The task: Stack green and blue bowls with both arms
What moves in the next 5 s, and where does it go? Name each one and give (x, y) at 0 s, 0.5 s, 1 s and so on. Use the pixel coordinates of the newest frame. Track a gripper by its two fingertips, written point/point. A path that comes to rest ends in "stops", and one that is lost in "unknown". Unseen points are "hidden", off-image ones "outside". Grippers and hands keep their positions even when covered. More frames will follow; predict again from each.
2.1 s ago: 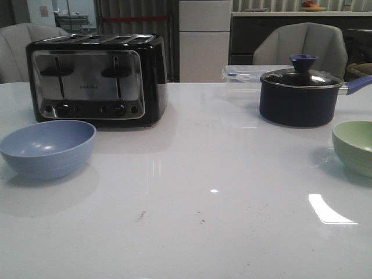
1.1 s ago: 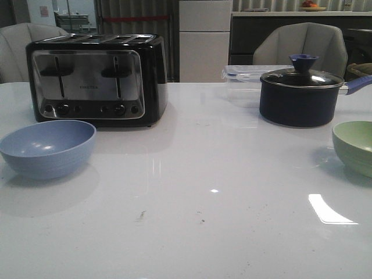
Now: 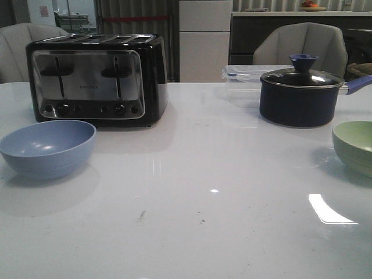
green bowl: (371, 149) (371, 149) (371, 149) (371, 149) (371, 149) (366, 136) (278, 142) (210, 169) (195, 185) stops
robot's right gripper: outside outside outside outside outside outside (301, 123)/(312, 123) (225, 167)/(235, 165) (216, 167)/(238, 162) (225, 92)/(249, 87) (321, 79)/(345, 71)

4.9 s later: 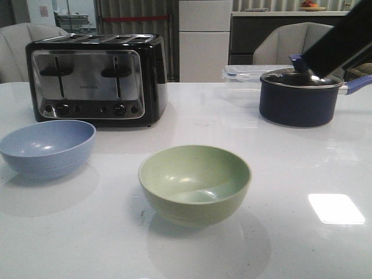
blue bowl: (48, 149) (48, 149) (46, 147) (44, 146) (42, 144) (126, 113) (197, 95) (195, 141) (194, 170) stops
robot's left gripper: outside outside outside/(15, 129) outside/(20, 155) (6, 146)/(15, 145) (85, 67)/(93, 67) (155, 89)/(163, 90) (157, 148)/(164, 150) (152, 146)/(172, 152) (118, 46)/(142, 48) outside
robot's right gripper: (305, 76)/(329, 68) (331, 81)/(355, 72) stops

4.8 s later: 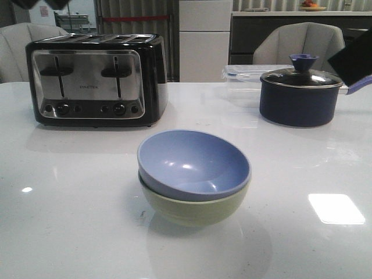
robot's left gripper: (32, 11)/(56, 12) outside outside outside outside outside outside outside stops
robot's right gripper: (332, 81)/(354, 72) (349, 74)/(370, 64) outside outside outside outside outside outside outside outside outside

